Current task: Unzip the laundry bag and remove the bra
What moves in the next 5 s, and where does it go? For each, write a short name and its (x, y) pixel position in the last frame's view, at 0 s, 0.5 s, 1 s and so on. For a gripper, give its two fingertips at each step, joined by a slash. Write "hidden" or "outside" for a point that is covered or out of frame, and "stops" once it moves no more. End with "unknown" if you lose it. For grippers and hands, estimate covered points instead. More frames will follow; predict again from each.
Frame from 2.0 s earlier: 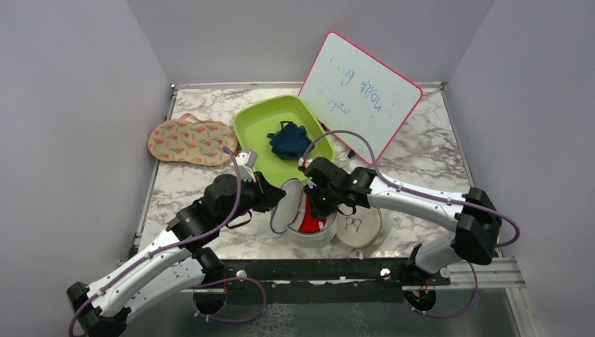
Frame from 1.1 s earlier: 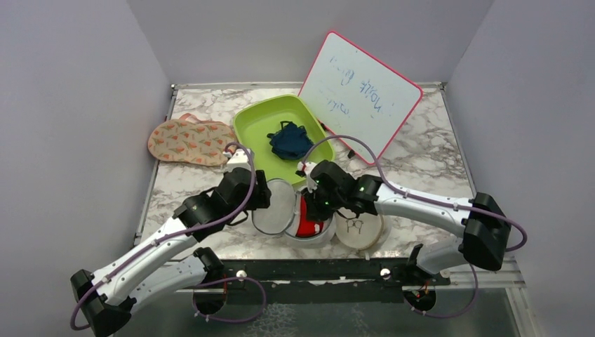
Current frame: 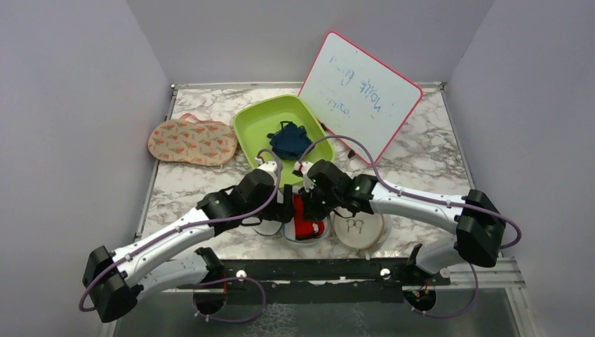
white mesh laundry bag: (293, 218) (297, 218) (296, 219) (292, 220) (290, 222) (287, 220) (282, 219) (277, 218) (271, 219) stops
red bra: (309, 219) (304, 216) (304, 215) (298, 208) (295, 180) (291, 148) (282, 131) (276, 130) (274, 134) (270, 137) (270, 137)
robot's left gripper: (272, 207)/(295, 212) (279, 207)/(286, 209) (275, 208)/(277, 209) (279, 208)/(281, 208) (279, 211)/(281, 211) (275, 212)/(277, 212) (265, 209)/(268, 209) (261, 210)/(269, 210) (260, 196)/(276, 197) (251, 180)/(273, 181) (242, 179)/(266, 179)
robot's right gripper: (304, 217)/(306, 215) (305, 218)/(307, 216) (306, 224)/(307, 222) (298, 210)/(299, 208) (297, 183)/(299, 181) (304, 139)/(306, 138) (285, 136)/(287, 136) (278, 130)/(280, 130) (278, 133)/(294, 131) (284, 172)/(302, 163) (283, 215)/(295, 205)

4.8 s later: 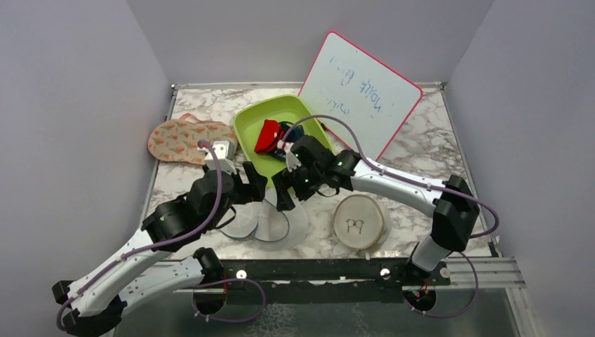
white mesh laundry bag: (266, 220) (277, 218) (291, 216) (293, 216) (292, 216) (291, 216) (291, 214) (290, 211) (288, 208) (290, 207) (294, 206)
robot's left gripper: (241, 178)/(265, 178) (248, 187)/(272, 187) (249, 215)/(270, 211) (254, 232)/(270, 218) (251, 232)/(268, 213) (249, 243)/(265, 225) (259, 235)/(262, 231) (256, 212)/(257, 211) (244, 201)/(246, 200) (269, 185)/(271, 186) (287, 195)/(288, 197)
robot's right gripper: (279, 208)/(296, 195) (299, 203)/(301, 203) (326, 200)/(327, 200) (327, 196)/(328, 196) (324, 194)/(325, 194) (326, 197)/(327, 197) (326, 196)/(327, 196) (318, 198)/(319, 197) (310, 195)/(311, 194) (306, 192)/(307, 191) (305, 186)/(307, 186)

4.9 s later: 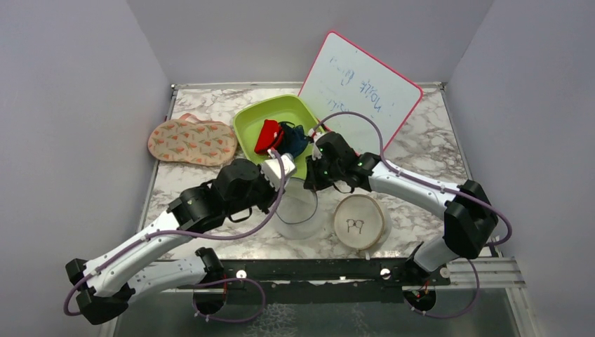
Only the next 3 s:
white mesh laundry bag: (293, 206) (298, 209) (300, 212) (296, 217) (294, 222) stops
robot's left gripper: (283, 188)/(285, 190) (299, 212)/(300, 215) (306, 216)/(309, 224) (311, 194)/(323, 219) (274, 149)/(302, 164) (183, 109)/(223, 106) (173, 113)/(213, 108)
robot's right gripper: (305, 186)/(306, 186) (314, 189)/(329, 183) (352, 158)/(378, 153) (352, 157)/(379, 150) (349, 157)/(378, 148) (382, 135)/(415, 124) (388, 133)/(421, 122)

